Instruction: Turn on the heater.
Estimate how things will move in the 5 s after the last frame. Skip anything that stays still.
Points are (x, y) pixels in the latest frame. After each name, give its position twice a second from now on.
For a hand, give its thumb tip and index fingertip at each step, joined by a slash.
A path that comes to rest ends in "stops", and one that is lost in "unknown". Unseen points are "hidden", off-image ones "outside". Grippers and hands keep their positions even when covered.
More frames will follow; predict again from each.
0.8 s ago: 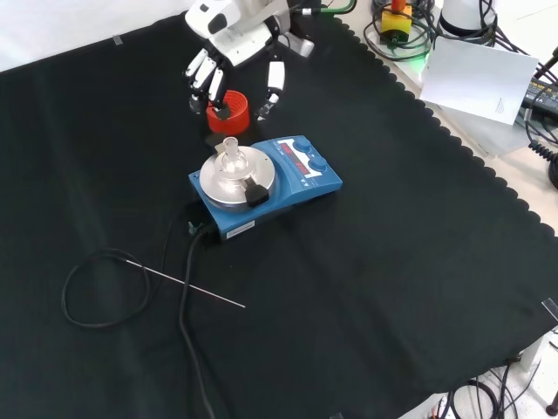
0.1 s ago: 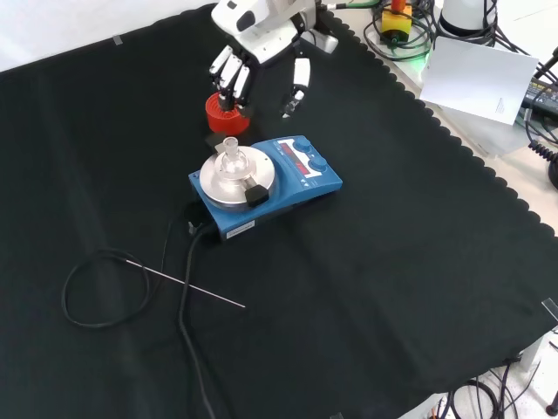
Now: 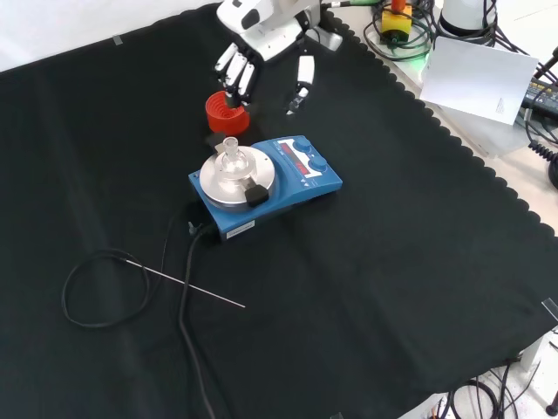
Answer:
white five-fingered robot hand: (289, 113)/(248, 108) (311, 106)/(267, 101) (327, 94)/(286, 103) (341, 104)/(296, 118) (350, 113)/(304, 132) (355, 120)/(309, 142) (358, 125)/(312, 150) (359, 127)/(314, 153) (361, 128)/(317, 155) (362, 130)/(319, 158) (360, 132)/(318, 160)

